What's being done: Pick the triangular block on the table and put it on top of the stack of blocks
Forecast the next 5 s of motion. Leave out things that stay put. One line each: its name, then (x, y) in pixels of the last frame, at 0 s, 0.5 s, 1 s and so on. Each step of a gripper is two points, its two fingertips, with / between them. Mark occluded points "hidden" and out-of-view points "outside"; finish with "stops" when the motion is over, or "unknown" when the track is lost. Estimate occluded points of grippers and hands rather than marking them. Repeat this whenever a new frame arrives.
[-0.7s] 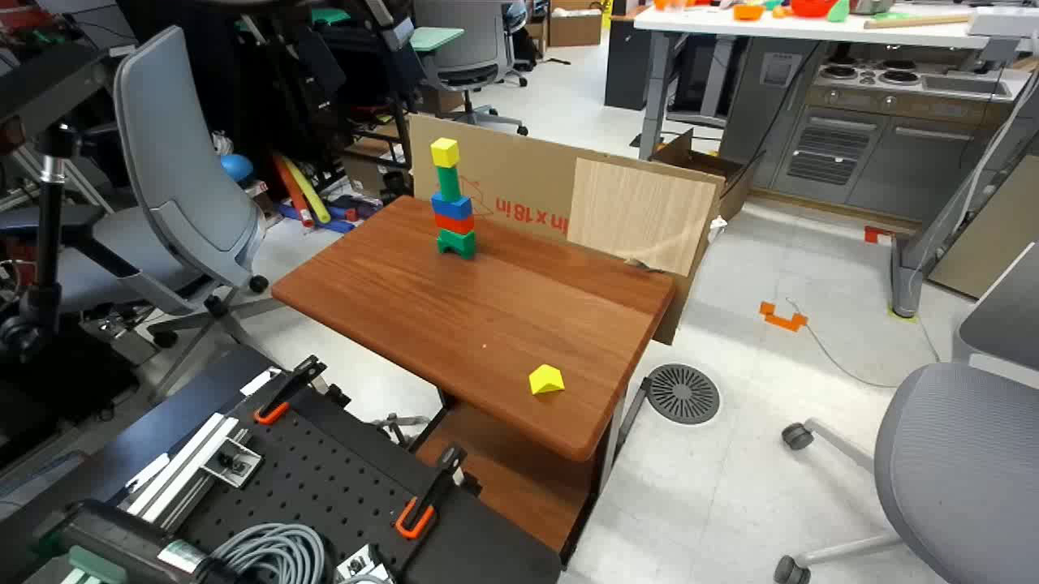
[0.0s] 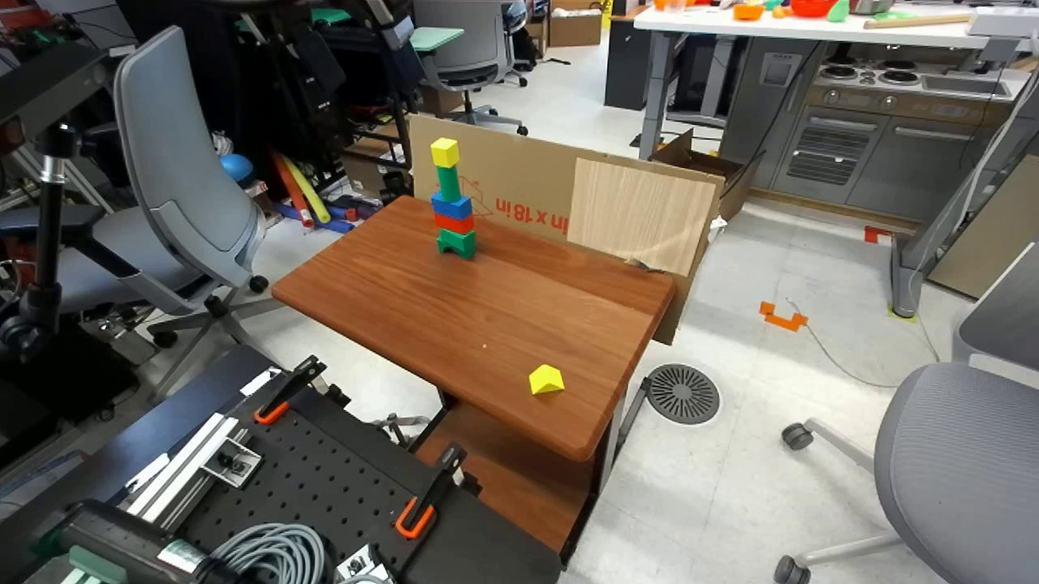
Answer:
yellow triangular block: (545, 380) (545, 380) (545, 380) (545, 380) (545, 380) (545, 380) (545, 380) (545, 380) (545, 380) (544, 369) (538, 318)
gripper: (414, 84)/(341, 87) (418, 131)/(349, 124) (478, 249)/(426, 207) (526, 302)/(491, 251) (544, 323)/(517, 274) (547, 341)/(529, 291) (550, 359)/(538, 306) (550, 377)/(540, 323) (548, 400)/(540, 347) (555, 398)/(548, 358) (556, 376)/(552, 358)

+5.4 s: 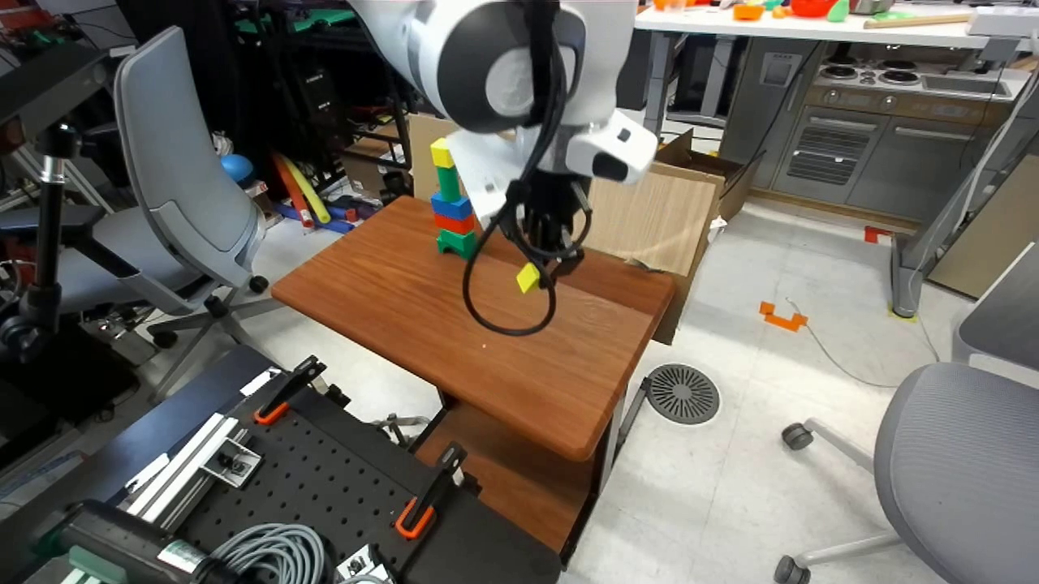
yellow triangular block: (532, 277) (458, 147) (420, 91) (420, 77) (442, 90) (446, 110) (446, 125) (445, 131) (443, 136) stops
gripper: (547, 290)/(539, 274) (473, 156)/(462, 140) (439, 99)/(427, 84) (439, 85)/(428, 71) (460, 93)/(451, 81) (461, 116)/(453, 105) (463, 131)/(455, 120) (457, 142)/(450, 134) (454, 139)/(447, 131) (455, 139)/(446, 128) (461, 136)/(439, 115)

